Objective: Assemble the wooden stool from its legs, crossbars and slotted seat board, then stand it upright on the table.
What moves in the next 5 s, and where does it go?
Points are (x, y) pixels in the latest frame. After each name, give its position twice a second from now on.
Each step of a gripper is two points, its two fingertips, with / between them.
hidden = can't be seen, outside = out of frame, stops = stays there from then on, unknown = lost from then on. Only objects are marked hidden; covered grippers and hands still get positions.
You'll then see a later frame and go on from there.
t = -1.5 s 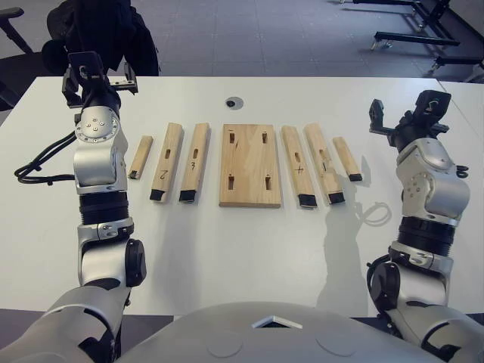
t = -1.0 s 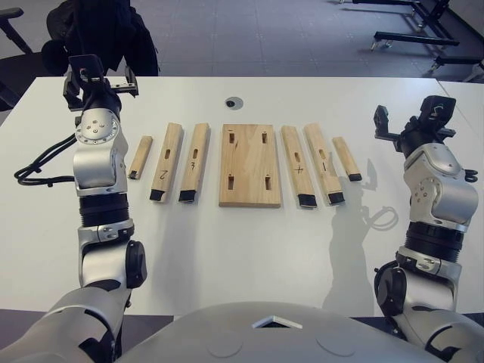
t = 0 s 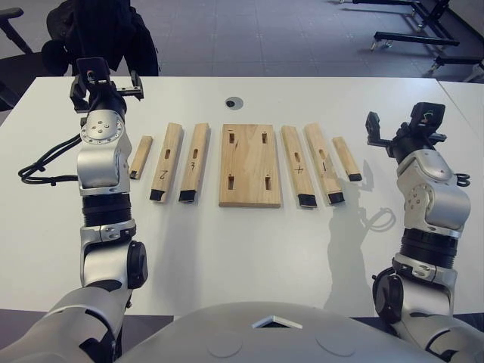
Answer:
short wooden crossbar: (347, 158) (344, 158) (341, 158) (338, 158) (338, 157) (337, 157) hidden (251, 76) (247, 57) (234, 83) (234, 82)
left gripper: (78, 75)/(134, 71) (76, 75)/(133, 71) (75, 75)/(131, 71) (73, 75)/(130, 71) (73, 75)/(130, 71) (74, 75)/(131, 71) (171, 36)/(181, 20) (226, 51)/(243, 6) (230, 73)/(249, 36) (230, 76)/(258, 28) (233, 73)/(250, 45)
right gripper: (372, 113)/(431, 116) (356, 129)/(406, 129) (340, 144)/(381, 142) (324, 160)/(356, 155) (332, 162)/(346, 157) (331, 161)/(344, 157) outside (250, 92)/(264, 82) (246, 77)/(261, 68) (235, 100)/(250, 90) (234, 98)/(248, 88)

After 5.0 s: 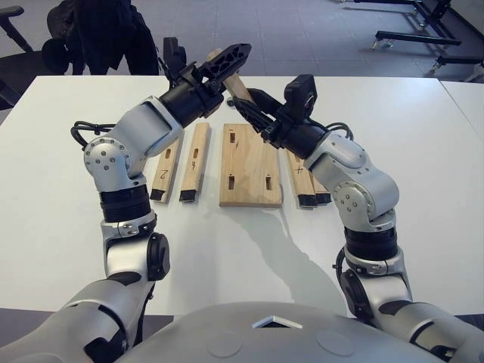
short wooden crossbar: (234, 82) (233, 83) (231, 85) (194, 97) (156, 110) (132, 111) (137, 114) (150, 132) (156, 133) stops
left gripper: (233, 73)/(250, 45) (234, 74)/(247, 57) (235, 76)/(243, 68) (194, 86)/(203, 80) (152, 95)/(162, 92) (125, 96)/(136, 93) (128, 99)/(138, 96) (141, 117)/(150, 115) (147, 118)/(156, 116) stops
right gripper: (234, 98)/(248, 88) (231, 101)/(249, 92) (228, 104)/(250, 95) (237, 108)/(263, 97) (246, 111)/(276, 99) (251, 116)/(282, 104) (248, 120)/(280, 109) (246, 122)/(278, 110) (244, 123)/(275, 110) stops

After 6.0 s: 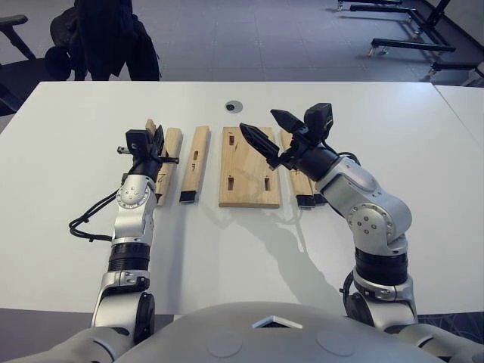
short wooden crossbar: (156, 140) (157, 139) (158, 139) (158, 139) (158, 139) (156, 128) (151, 101) (145, 74) hidden hidden (237, 2)
wooden leg marked 2: (166, 166) (165, 165) (164, 164) (164, 164) (164, 164) (163, 155) (161, 131) (159, 107) (193, 71) (236, 32) (261, 42)
left gripper: (150, 127)/(160, 125) (142, 133)/(166, 131) (133, 140)/(173, 137) (128, 151)/(176, 148) (128, 170)/(177, 168) (130, 173)/(175, 171) (137, 151)/(171, 150) (145, 130)/(166, 129) (178, 97)/(194, 96) (217, 61)/(230, 61) (229, 79)/(244, 84)
right gripper: (240, 124)/(271, 110) (239, 124)/(270, 110) (238, 125)/(269, 111) (238, 124)/(269, 111) (240, 124)/(272, 112) (245, 121)/(277, 110) (254, 114)/(286, 105) (263, 107)/(295, 99) outside outside outside

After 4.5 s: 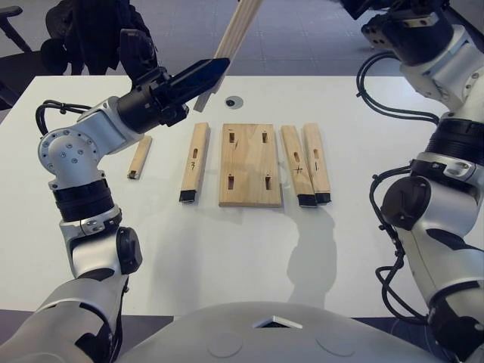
short wooden crossbar: hidden (237, 2) (241, 4) (243, 3) (246, 4) (256, 6) (304, 3) (323, 2) stops
wooden leg marked 2: (236, 32) (261, 42) (274, 47) (276, 45) (277, 47) (288, 48) (332, 40) (348, 35) (346, 34) stops
slotted wooden seat board: (250, 165) (250, 165) (250, 165) (250, 165) (250, 165) (250, 165) (250, 165) (250, 165) (250, 165) (250, 165) (251, 175)
left gripper: (217, 61)/(230, 61) (229, 79)/(244, 84) (236, 88)/(252, 95) (237, 87)/(253, 93) (240, 89)/(256, 96) (237, 95)/(254, 105) (213, 113)/(233, 133) (213, 125)/(230, 152) (230, 131)/(240, 166) (247, 138)/(250, 179) (253, 155)/(253, 199)
right gripper: outside outside outside (302, 0)/(282, 0) (302, 0)/(287, 0) (310, 0)/(295, 0) (351, 0)/(338, 0) (366, 0)/(355, 0) (364, 0)/(354, 0) stops

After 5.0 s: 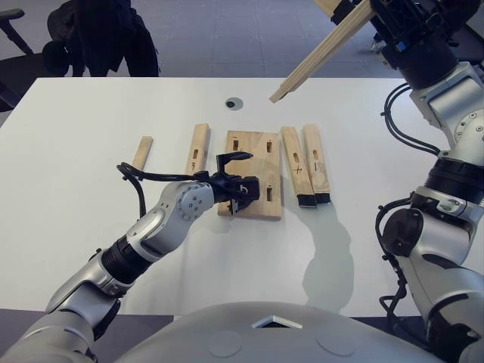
short wooden crossbar: (322, 2) (322, 2) (313, 4) (302, 12) (290, 26) (278, 40) (269, 61) (262, 85) (259, 104) (262, 92) (265, 101)
wooden leg marked 2: (344, 32) (344, 32) (341, 35) (336, 38) (327, 44) (319, 49) (311, 67) (302, 94) (297, 113) (305, 97) (306, 105)
slotted wooden seat board: (251, 175) (247, 173) (247, 174) (247, 175) (247, 175) (247, 175) (247, 178) (245, 183) stops
left gripper: (253, 155)/(253, 199) (244, 157)/(244, 201) (234, 120)/(247, 166) (231, 104)/(251, 150) (238, 119)/(257, 161) (245, 134)/(263, 172) (245, 145)/(262, 182) (242, 153)/(257, 191) (235, 151)/(250, 189) (231, 147)/(250, 183) (227, 151)/(247, 189)
right gripper: (362, 0)/(352, 0) (361, 0)/(352, 0) (351, 0)/(348, 0) (338, 7)/(341, 5) (321, 23)/(327, 17) (305, 40)/(314, 30) (294, 61)/(303, 50) (286, 85)/(295, 76) (283, 105)/(291, 96) (289, 89)/(296, 78) (290, 100)/(297, 88)

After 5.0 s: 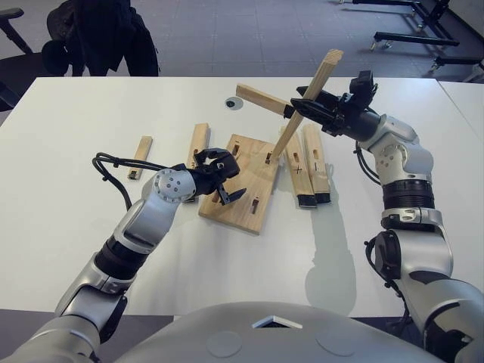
short wooden crossbar: (265, 101) (268, 88) (265, 100) (265, 101) (271, 83) (268, 83) (269, 100) (264, 102) (260, 103) (258, 107) (262, 105)
wooden leg marked 2: (306, 105) (309, 95) (305, 109) (305, 110) (313, 93) (311, 94) (308, 111) (303, 112) stops
left gripper: (227, 151)/(247, 189) (230, 155)/(247, 194) (230, 158)/(247, 198) (230, 160)/(245, 200) (229, 161)/(238, 201) (226, 165)/(238, 205) (223, 154)/(246, 196) (222, 154)/(247, 196) (223, 157)/(248, 200) (224, 160)/(249, 203) (224, 161)/(249, 203)
right gripper: (290, 100)/(297, 88) (295, 88)/(302, 76) (291, 101)/(297, 90) (291, 102)/(298, 92) (299, 86)/(306, 75) (297, 86)/(304, 76) (295, 103)/(302, 93) (291, 103)/(297, 93) (286, 104)/(293, 94) (284, 108)/(290, 98) (287, 107)/(293, 96)

